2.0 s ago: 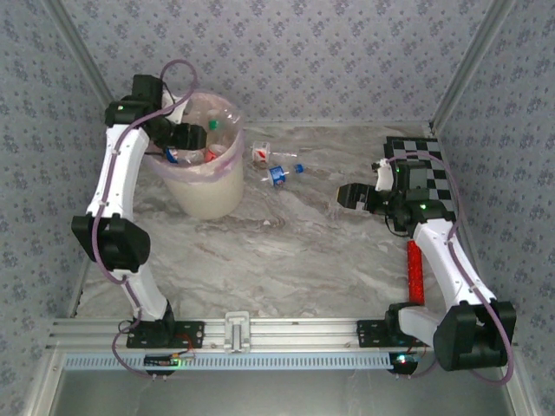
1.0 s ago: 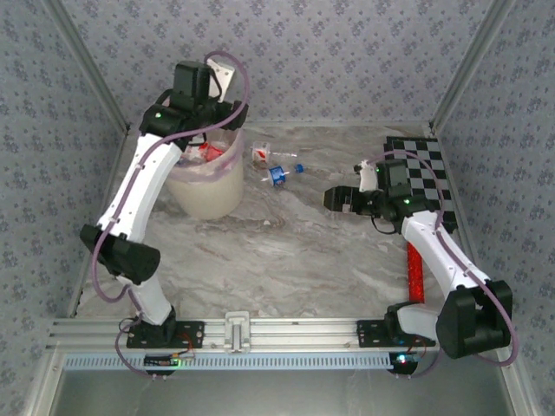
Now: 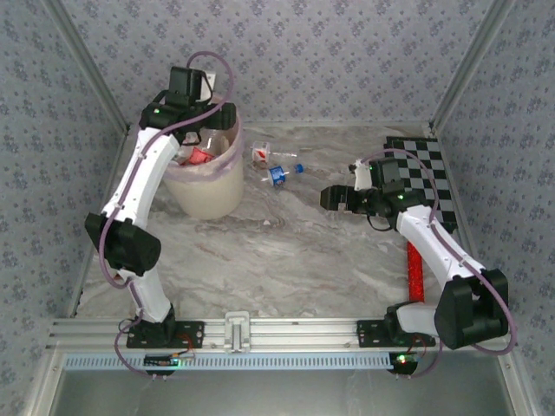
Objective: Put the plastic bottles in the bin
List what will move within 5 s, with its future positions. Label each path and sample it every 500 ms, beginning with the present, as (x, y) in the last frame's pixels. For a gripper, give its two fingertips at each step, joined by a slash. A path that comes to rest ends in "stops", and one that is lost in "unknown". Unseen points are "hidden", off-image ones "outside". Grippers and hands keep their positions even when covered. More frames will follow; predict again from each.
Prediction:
small blue-capped bottle: (281, 174) (281, 174) (281, 174) (281, 174) (281, 174) (284, 190) (291, 225) (298, 263) (306, 292) (314, 316) (319, 332)
large white-capped clear bottle: (270, 153) (270, 153) (270, 153) (270, 153) (270, 153) (277, 147) hidden hidden (286, 144) (293, 146) (378, 139)
robot's left gripper: (201, 111)/(229, 113) (233, 95)/(265, 111) (293, 130)/(319, 144) (270, 136)/(294, 130) (270, 146)/(293, 138) (287, 166)/(309, 167) (278, 139)/(307, 142) (249, 157)/(278, 161) (218, 158)/(249, 158) (227, 166)/(257, 171) (300, 266)/(316, 293)
robot's right gripper: (322, 199)/(347, 201) (327, 192)/(352, 197) (350, 191)/(372, 204) (351, 195)/(373, 208) (353, 196)/(374, 210) (341, 178)/(364, 187) (318, 151)/(337, 163) (272, 137)/(286, 156) (271, 135)/(281, 152) (282, 141)/(288, 151) (365, 139)/(373, 149)

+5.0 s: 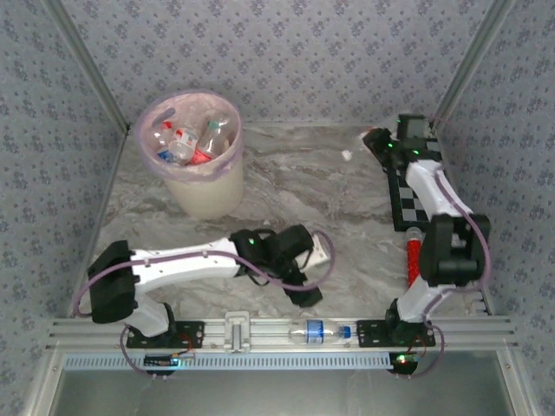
small blue-capped bottle: (319, 332) (319, 332) (319, 332) (317, 330) (313, 273) (267, 225) (221, 178) (175, 130) (179, 135) stops
large white-capped clear bottle: (378, 139) (395, 152) (400, 152) (403, 152) (406, 152) (399, 162) (391, 173) (384, 184) (379, 182) (362, 171) (323, 166)
green-capped clear bottle: (212, 137) (212, 137) (212, 137) (212, 137) (212, 137) (216, 137) (219, 137) (222, 137) stops
red-capped bottle with white label: (183, 144) (183, 144) (183, 144) (183, 144) (183, 144) (186, 146) (189, 147) (193, 149) (200, 147) stops
robot's left gripper: (300, 267)/(316, 295) (320, 302)/(328, 333) (317, 313)/(320, 343) (312, 318)/(312, 336) (306, 268)/(310, 282) (250, 159)/(261, 166) (161, 113)/(175, 113) (169, 136)/(181, 137) (174, 143)/(195, 145) (161, 124)/(189, 126) (234, 130)/(258, 136)
robot's right gripper: (366, 140)/(374, 149) (383, 159)/(392, 169) (389, 159)/(397, 170) (393, 158)/(400, 170) (395, 158)/(402, 169) (381, 181)/(388, 192) (377, 187)/(384, 197) (373, 190)/(381, 201) (369, 191)/(377, 201) (354, 180)/(364, 187) (317, 182)/(327, 178)

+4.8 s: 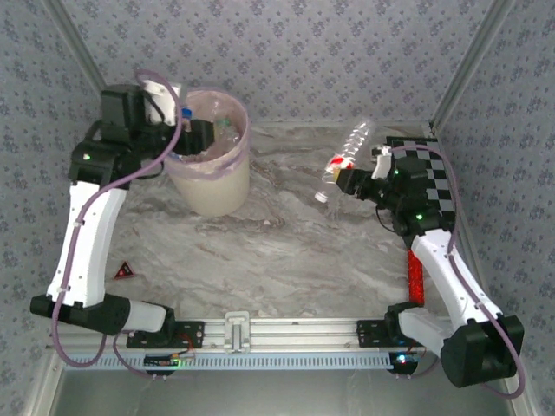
small blue-capped bottle: (179, 136) (179, 136) (179, 136) (179, 136) hidden hidden (186, 139) hidden (166, 131) (164, 133) (164, 139)
large white-capped clear bottle: (346, 157) (300, 175) (298, 176) (301, 172) (277, 121) (242, 106) (207, 90) (209, 125) (208, 127) (206, 127) (201, 125)
robot's left gripper: (186, 125)/(212, 128) (276, 126)/(299, 135) (297, 136)/(310, 142) (302, 134)/(310, 137) (273, 79)/(285, 84) (220, 43)/(235, 46) (194, 43)/(209, 47) (211, 86)/(223, 91) (204, 98)/(227, 105) (209, 99)/(241, 109) (127, 82)/(166, 84)
robot's right gripper: (337, 172)/(347, 174) (297, 196)/(306, 188) (297, 196)/(306, 188) (294, 199)/(314, 183) (331, 193)/(359, 183) (331, 200)/(360, 192) (330, 201)/(358, 194) (329, 202)/(357, 196) stops

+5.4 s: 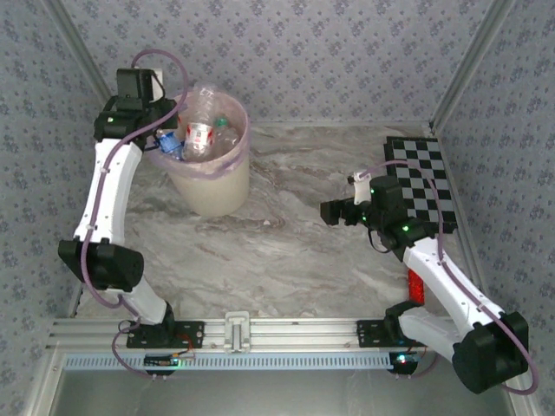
small blue-capped bottle: (167, 140) (168, 141) (168, 141) (164, 141) (160, 141) (159, 141) (190, 134) (223, 127) stops
large white-capped clear bottle: (200, 124) (200, 124) (198, 124) (192, 126) (185, 127) (184, 127) (215, 121) (246, 116) stops
cream bin with purple liner: (202, 153) (202, 153) (202, 153) (200, 154) (198, 155) (198, 155) (225, 149) (253, 144) stops
green-capped clear bottle: (225, 140) (225, 140) (224, 140) (222, 141) (220, 143) (219, 143) (248, 137) (277, 130) stops
red-capped bottle with white label: hidden hidden hidden hidden (199, 140) (199, 140) (230, 135) (259, 129) stops
robot's left gripper: (157, 111)/(169, 110) (155, 99)/(177, 97) (184, 92)/(212, 95) (166, 104)/(200, 104) (80, 111)/(121, 98) (103, 199)/(125, 176) (149, 179)/(171, 162) (179, 177)/(203, 165) (135, 187)/(165, 176) (148, 200)/(177, 194) (155, 205)/(184, 201)
robot's right gripper: (323, 205)/(351, 199) (316, 206)/(344, 198) (310, 208)/(337, 199) (309, 206)/(337, 196) (340, 174)/(372, 174) (363, 183)/(395, 188) (360, 189)/(391, 194) (362, 190)/(394, 194) (367, 196)/(398, 198) (380, 197)/(410, 201) (379, 199)/(409, 204)

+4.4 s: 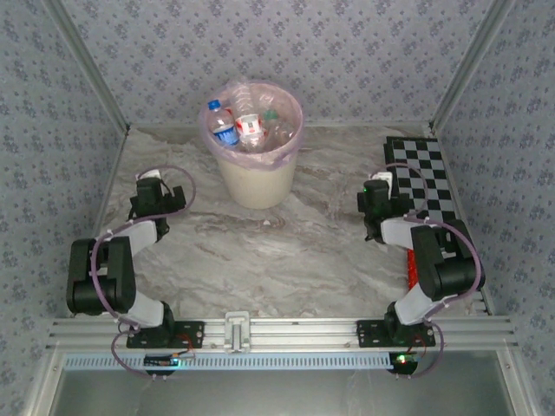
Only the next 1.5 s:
robot's left gripper: (145, 199)/(174, 192) (155, 207)/(184, 203) stops

